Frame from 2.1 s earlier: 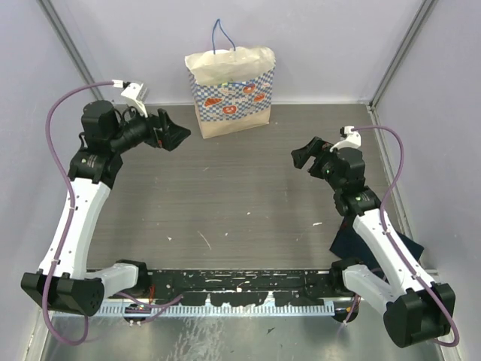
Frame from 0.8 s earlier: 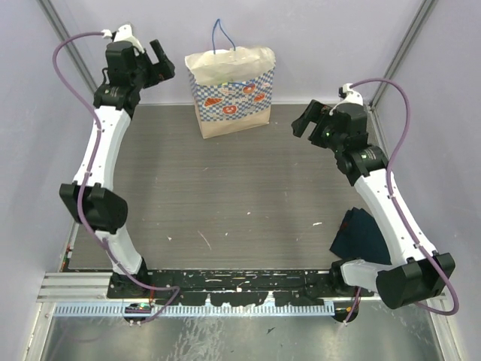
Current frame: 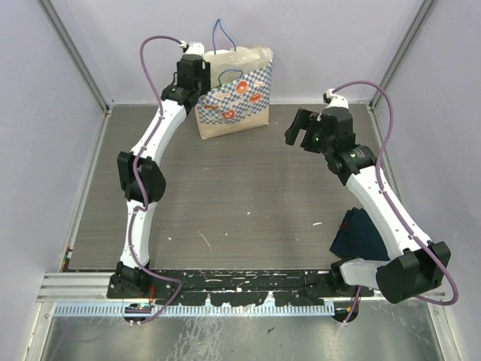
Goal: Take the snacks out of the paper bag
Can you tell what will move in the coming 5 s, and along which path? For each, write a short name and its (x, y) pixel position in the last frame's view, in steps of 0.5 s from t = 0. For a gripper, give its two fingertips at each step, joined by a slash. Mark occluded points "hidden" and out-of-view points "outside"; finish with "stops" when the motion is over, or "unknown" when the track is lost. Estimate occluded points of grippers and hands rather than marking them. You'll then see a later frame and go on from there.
checkered paper bag: (233, 92) (226, 103) (212, 128) (205, 141) (203, 144) (203, 145) (205, 145) (212, 136) (226, 124) (239, 139) (243, 151)
purple snack packet with white label: hidden hidden hidden hidden (216, 144) (216, 144) (217, 144) (222, 147) hidden (245, 141) hidden
green and yellow snack packet: hidden hidden (196, 129) (190, 141) (189, 144) (189, 144) (190, 145) (202, 137) (214, 123) (222, 133) hidden
green and yellow snack packet: hidden hidden hidden hidden (177, 148) (177, 148) (178, 148) (189, 139) (206, 123) (215, 129) hidden
purple and pink snack packet: hidden hidden hidden hidden (201, 147) (201, 147) (202, 147) (213, 139) (224, 127) (231, 140) hidden
robot's left gripper: (189, 83)/(204, 84) (193, 97)/(193, 97) (176, 130)/(176, 130) (140, 116)/(172, 118) (146, 126)/(175, 123) (138, 134)/(168, 129) (153, 138)/(154, 138) (164, 136)/(165, 136) (188, 83)/(189, 83) (206, 170)/(207, 170) (207, 175)/(209, 175)
robot's right gripper: (287, 133)/(313, 139) (286, 139)/(312, 143) (284, 130)/(311, 135) (251, 103)/(278, 106) (229, 96)/(251, 94) (231, 111)/(251, 106) (240, 115)/(241, 115) (253, 125)/(253, 125) (259, 85)/(259, 85) (275, 165)/(276, 164) (273, 171)/(279, 171)

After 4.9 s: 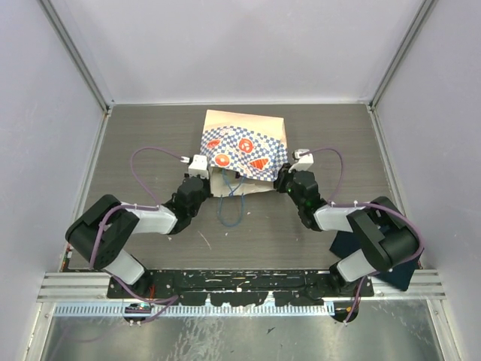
checkered paper bag: (243, 153) (242, 147) (243, 150) (243, 150) (243, 150) (244, 150) (249, 146) stops
robot's left gripper: (207, 175)/(208, 175) (196, 167)/(221, 172) (194, 164)/(218, 180) (235, 172)/(247, 197) (258, 171)/(258, 171) (271, 145)/(272, 146) (260, 150)/(271, 178) (265, 155)/(269, 185) (280, 162)/(280, 163) (284, 154)/(284, 155) (281, 154)/(281, 155)
robot's right gripper: (273, 172)/(278, 172) (268, 158)/(289, 158) (278, 189)/(296, 193) (277, 194)/(295, 199) (275, 194)/(292, 199) (285, 164)/(304, 173) (297, 151)/(317, 161) (295, 147)/(314, 156) (295, 162)/(311, 175) (279, 168)/(285, 184) (265, 157)/(267, 171)

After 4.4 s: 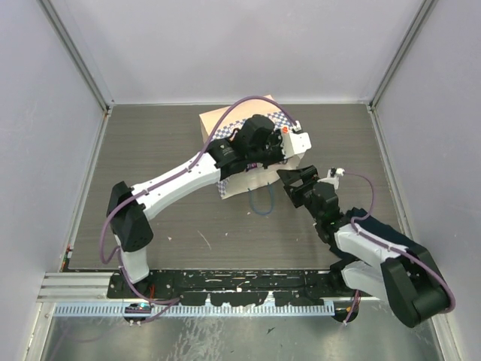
purple snack packet with white label: (257, 159) hidden hidden hidden (260, 178) (254, 200) (256, 204) stops
green and yellow snack packet: hidden hidden hidden hidden hidden hidden hidden hidden (243, 162) (242, 172) (250, 191)
robot's left gripper: (285, 152)/(285, 153) (282, 155)/(282, 156) (276, 154)/(277, 154) (269, 151)/(269, 152) (263, 143)/(263, 143) (266, 126)/(267, 127) (257, 110)/(258, 110) (260, 125)/(261, 125) (250, 144)/(250, 145) (240, 118)/(240, 118) (231, 106)/(232, 107)
robot's right gripper: (279, 171)/(286, 186) (267, 159)/(269, 174) (253, 157)/(255, 171) (253, 160)/(253, 163) (251, 184)/(251, 185) (249, 205)/(257, 209) (252, 195)/(271, 202) (239, 167)/(256, 173) (228, 165)/(235, 167) (238, 184)/(238, 184) (255, 186)/(255, 186)

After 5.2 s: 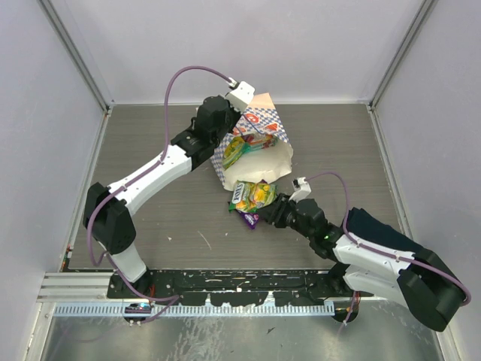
green and yellow snack packet: (253, 196) (253, 194) (253, 192) (253, 191) stops
green and yellow snack packet: (235, 151) (236, 151) (236, 150) (236, 150) (243, 159) (255, 180) (272, 207) (289, 225) stops
orange snack packet: (259, 140) (259, 139) (258, 138) (257, 138) (258, 141) (256, 147) (253, 154) stops
robot's left gripper: (231, 107)/(232, 108) (230, 112)/(230, 112) (228, 107)/(228, 108) (226, 111)/(227, 112) (224, 114)/(225, 115) (220, 114)/(220, 114) (217, 119)/(218, 119) (216, 116)/(217, 116) (214, 119)/(215, 119) stops
robot's right gripper: (257, 209)/(263, 210) (240, 166)/(257, 169) (239, 156)/(253, 162) (234, 151)/(236, 152) (243, 161)/(244, 161) (262, 182)/(262, 182) (285, 211)/(300, 218) (247, 178)/(263, 182) (229, 162)/(241, 166) (219, 154)/(229, 161) (219, 150)/(229, 162)

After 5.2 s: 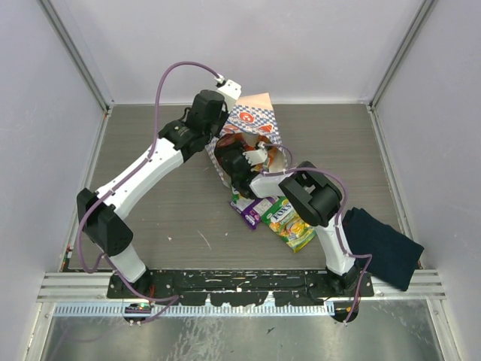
green and yellow snack packet: (253, 187) (256, 188) (258, 189) (257, 187) (256, 185) (256, 185) (256, 186) (255, 188) (251, 191) (251, 191) (244, 201)
purple and pink snack packet: (230, 148) (234, 152) (241, 172) (232, 192) (218, 207) (213, 211) (211, 213) (208, 214) (204, 216) (204, 216) (202, 220)
orange snack packet: (253, 155) (253, 155) (251, 155) (250, 156) (250, 156) (250, 157) (249, 158) (249, 159) (249, 161) stops
robot's left gripper: (213, 118)/(215, 119) (212, 120)/(214, 121) (209, 121)/(211, 122) (212, 120)/(214, 121) (211, 121)/(212, 121) (209, 128)/(211, 129) (217, 128)/(218, 129) (220, 129)/(221, 129) (222, 128)/(223, 129) stops
robot's right gripper: (220, 148)/(230, 162) (224, 156)/(224, 156) (238, 171)/(238, 172) (231, 183)/(232, 184) (221, 216)/(223, 216) (230, 189)/(250, 193) (245, 161)/(259, 171) (232, 162)/(246, 174) (233, 150)/(244, 165) (237, 152)/(245, 170) (233, 164)/(241, 183)

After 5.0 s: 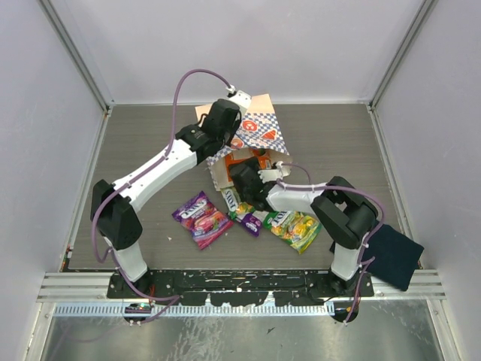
checkered paper bag: (243, 141) (243, 141) (243, 141) (243, 139) (242, 136) (243, 132) (243, 132) (243, 132) (238, 125) stops
purple snack packet with white label: (253, 214) (253, 214) (254, 214) (254, 212) (253, 208) (250, 206) (249, 205) (249, 205) (247, 198) stops
green and yellow snack packet: (243, 202) (241, 202) (241, 202) (240, 200) (238, 195) (239, 190) (240, 189) (240, 188) (238, 182) stops
orange snack packet: (248, 165) (247, 165) (247, 165) (246, 163) (244, 159) (245, 156) (245, 155) (244, 154) (240, 148) (251, 162) (267, 175)
robot's right gripper: (231, 166)/(239, 185) (239, 168)/(243, 184) (243, 162)/(247, 178) (239, 160)/(244, 178) (235, 157)/(237, 165) (247, 163)/(247, 163) (256, 155)/(261, 170) (256, 157)/(258, 164) (253, 154)/(253, 154) (263, 160)/(263, 160) (282, 186)/(285, 192)

